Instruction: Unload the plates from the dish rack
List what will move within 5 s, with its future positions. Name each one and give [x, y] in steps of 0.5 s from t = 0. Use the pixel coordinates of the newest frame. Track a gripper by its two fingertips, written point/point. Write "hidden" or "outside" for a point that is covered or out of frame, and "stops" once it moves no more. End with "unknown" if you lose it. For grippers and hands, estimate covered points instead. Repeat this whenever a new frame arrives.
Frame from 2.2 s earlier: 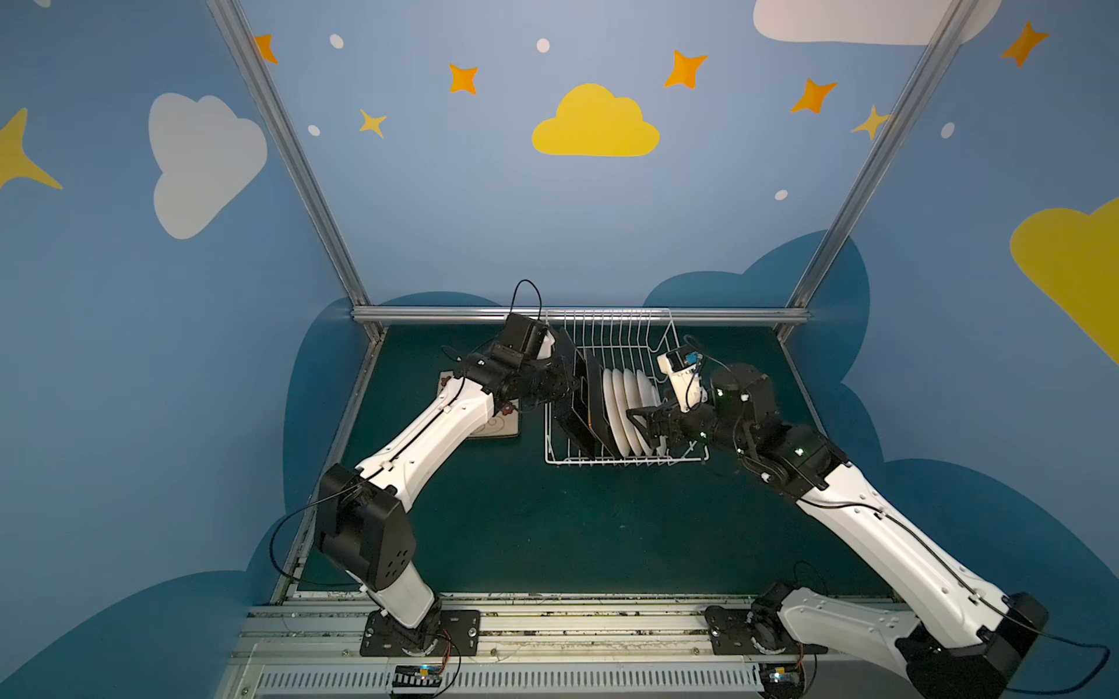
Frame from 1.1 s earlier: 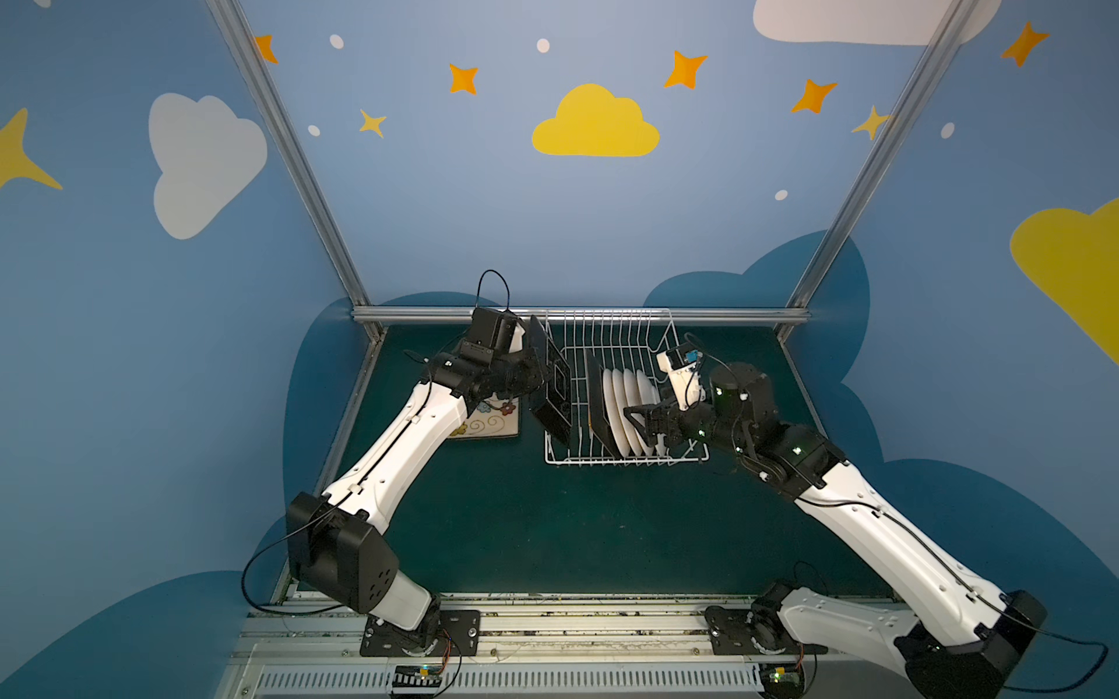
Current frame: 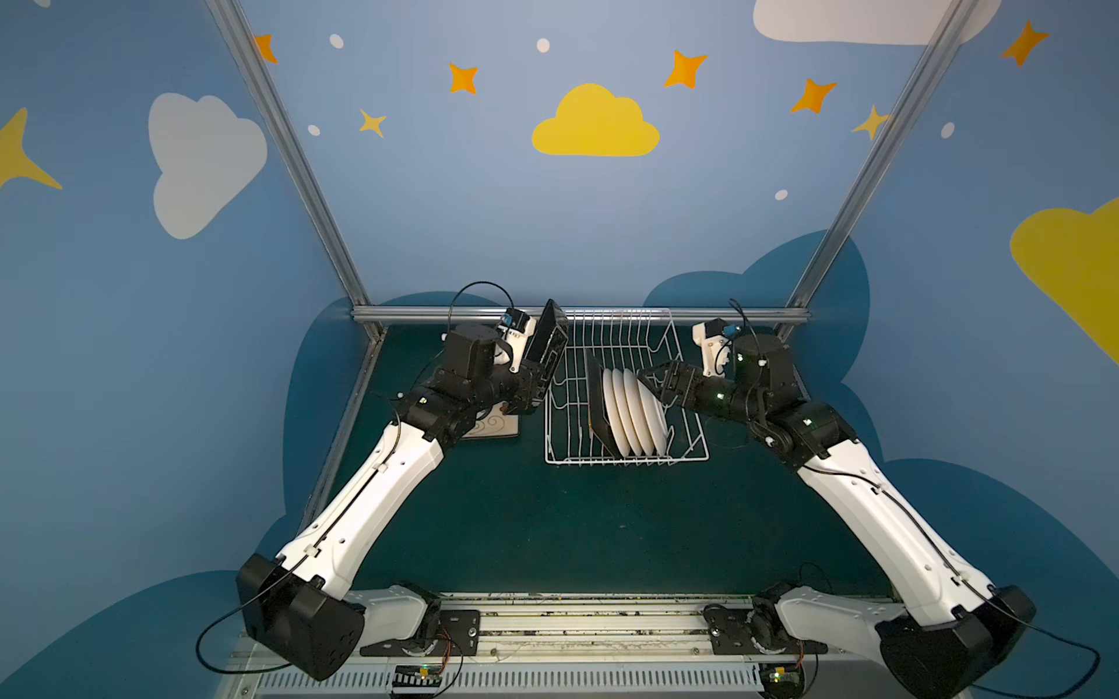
square floral plate: [547, 351] [573, 358] [581, 370] [582, 369] [580, 369] [584, 369] [593, 366] [608, 360] stops
left gripper: [537, 372]/[544, 376] [554, 374]/[559, 379] [566, 390]/[570, 397] [571, 391]/[574, 399] [571, 391]/[576, 405] [555, 384]/[572, 411] [530, 372]/[564, 411] [500, 381]/[532, 379] [531, 346]/[530, 357] [547, 341]/[540, 355] [577, 353]/[570, 365]
right gripper: [636, 374]/[649, 391] [640, 341]/[656, 358] [628, 336]/[642, 363] [610, 355]/[625, 374] [603, 369]/[613, 378] [609, 372]/[614, 377] [616, 371]/[621, 376] [633, 365]/[636, 370] stops

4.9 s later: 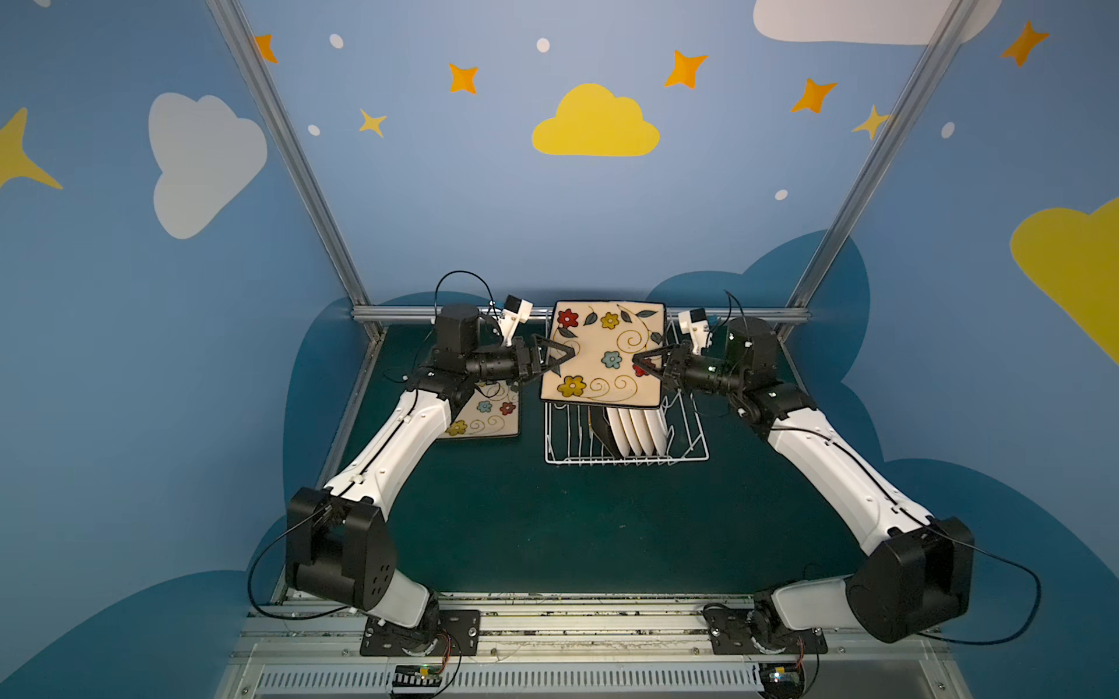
square floral plate: [605, 353] [605, 353] [604, 353] [603, 352] [601, 351] [596, 351] [576, 340] [529, 325] [479, 341] [468, 375] [467, 386]
left gripper: [575, 351]/[568, 363] [582, 358]/[575, 369] [581, 365]/[576, 371] [580, 367]/[576, 371] [577, 365]/[573, 370] [573, 364]/[570, 369] [554, 353]/[550, 358] [510, 340]/[507, 345] [462, 354]/[460, 360] [450, 384]/[447, 390] [449, 392]/[446, 398]
right gripper: [633, 358]/[636, 363] [633, 358]/[636, 363] [632, 359]/[635, 365] [631, 359]/[635, 367] [633, 354]/[639, 368] [637, 347]/[645, 366] [639, 355]/[649, 375] [617, 383]/[629, 402] [596, 399]/[606, 418] [585, 405]/[596, 425] [582, 406]/[592, 425]

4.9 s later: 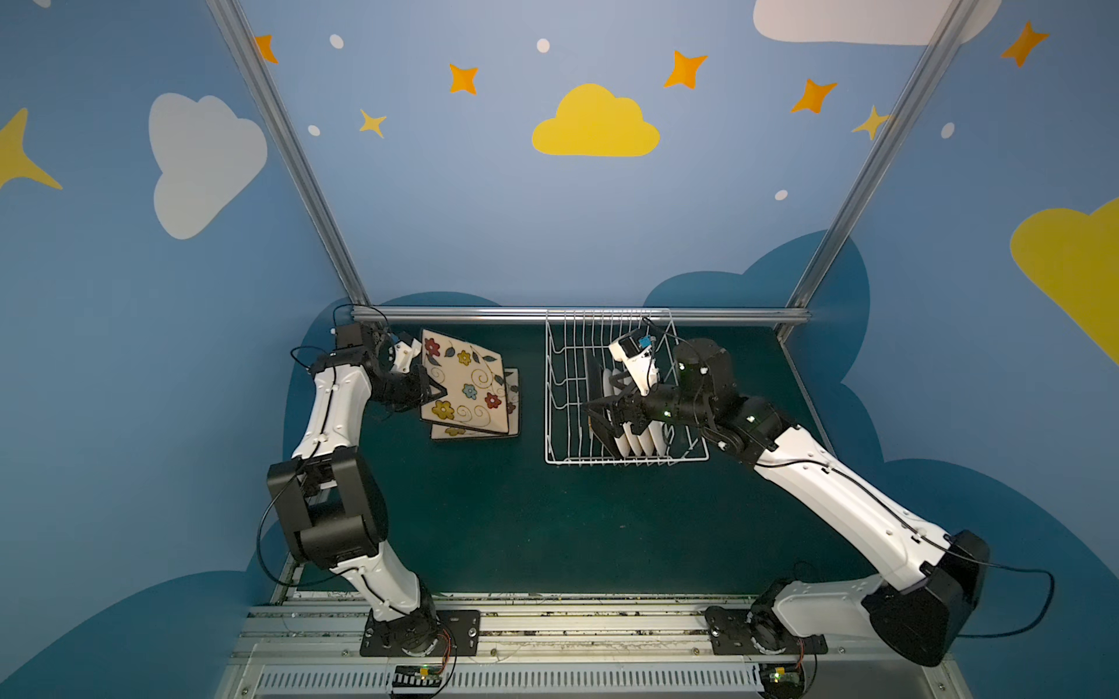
left gripper: [448, 391]/[444, 397] [456, 397]/[453, 402] [458, 391]/[455, 397] [456, 397]/[453, 403] [454, 401]/[451, 406] [451, 402]/[447, 408] [445, 402]/[438, 410] [440, 393]/[433, 401] [436, 355]/[430, 364] [472, 346]/[467, 359] [510, 346]/[505, 361]
right gripper: [582, 405]/[593, 425] [579, 407]/[591, 426] [570, 407]/[582, 425] [568, 407]/[581, 425] [567, 407]/[579, 424] [563, 405]/[575, 423] [564, 405]/[576, 423] [568, 405]/[580, 422] [576, 400]/[589, 420] [591, 400]/[602, 419] [608, 401]/[619, 420]

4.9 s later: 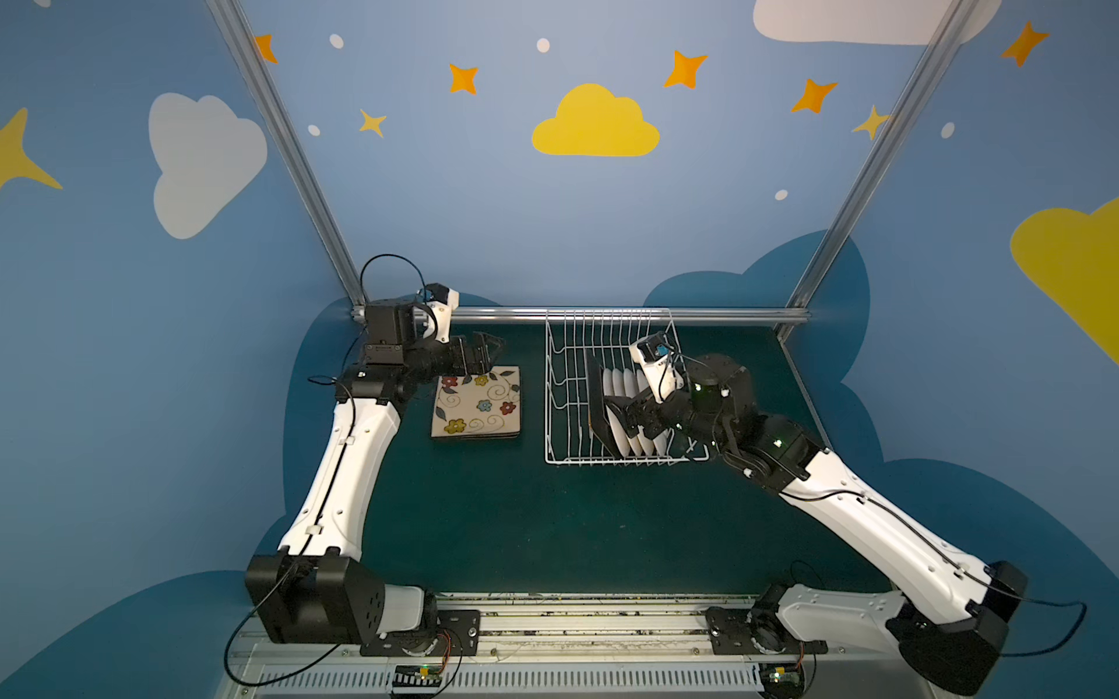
left gripper: [504, 341]/[498, 356] [537, 365]/[532, 381] [568, 374]/[563, 389] [591, 381]/[584, 395] [598, 385]/[589, 397] [602, 386]/[591, 398] [602, 386]/[593, 397] stops
right gripper: [603, 400]/[614, 419] [629, 404]/[640, 423] [636, 414]/[647, 432] [639, 420]/[650, 438] stops

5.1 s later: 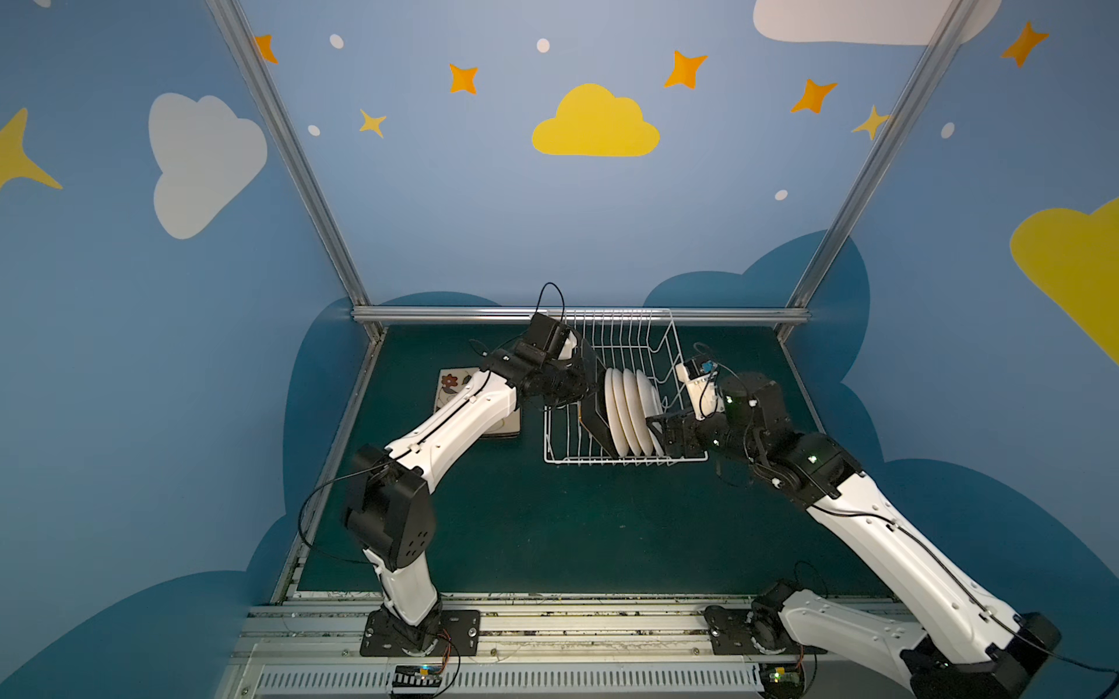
square black plate: [593, 398] [591, 398] [578, 392] [567, 383] [560, 372] [559, 359] [571, 361] [585, 370] [593, 376] stops
left gripper: [594, 383]/[587, 388] [589, 381]/[582, 386] [575, 374]/[568, 380] [563, 370]/[557, 376] [556, 369]/[550, 376] [547, 373]/[551, 377] [552, 378]/[558, 383] [565, 385]/[569, 391] [575, 395]/[579, 402] [578, 401]/[581, 408] [579, 404]/[582, 411]
right gripper: [645, 418]/[656, 435] [645, 416]/[656, 433] [644, 415]/[655, 432] [641, 409]/[652, 427] [637, 396]/[648, 415] [637, 380]/[650, 399] [644, 352]/[657, 373] [647, 335]/[661, 360] [629, 343]/[644, 367] [620, 356]/[634, 376] [616, 366]/[628, 382]

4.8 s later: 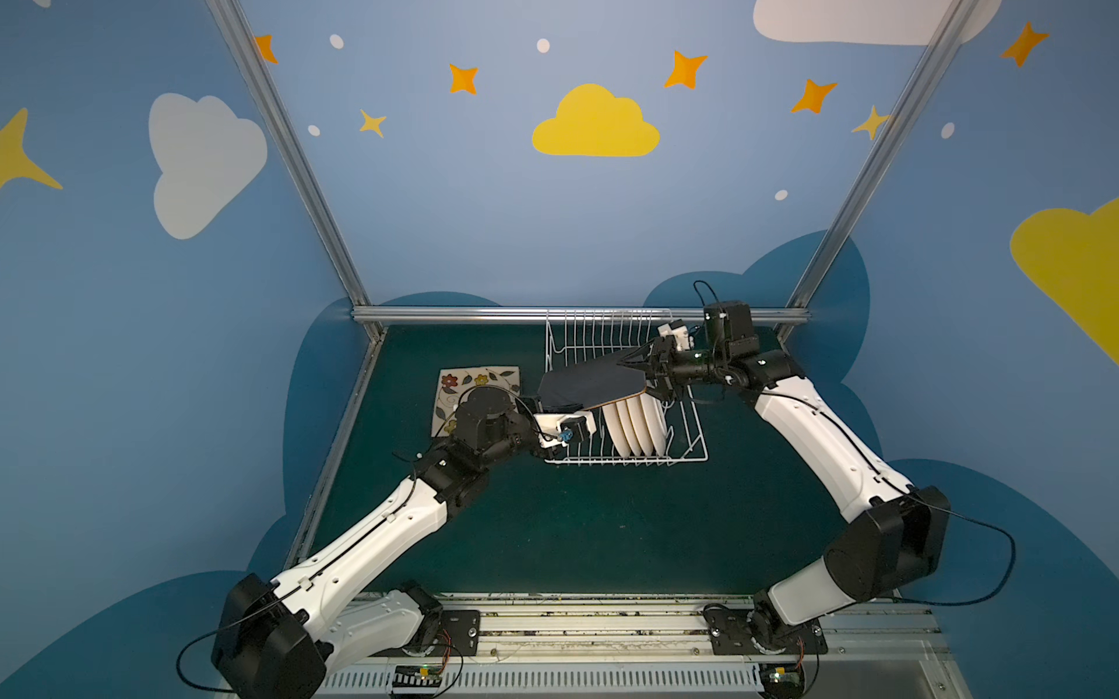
square black plate: [591, 381] [591, 380] [590, 377] [590, 372] [604, 361] [613, 357] [617, 363] stops
left gripper: [579, 404]/[582, 411] [579, 404]/[583, 411] [580, 402]/[584, 417] [569, 386]/[585, 429] [546, 385]/[581, 436] [537, 376]/[570, 422] [552, 354]/[549, 377] [572, 353]/[568, 370] [587, 357]/[581, 371] [585, 357]/[579, 370] [577, 354]/[572, 368]
right gripper: [617, 363]/[629, 381] [616, 370]/[625, 382] [617, 375]/[622, 381] [618, 372]/[623, 377] [632, 363]/[636, 369] [644, 362]/[647, 367] stops

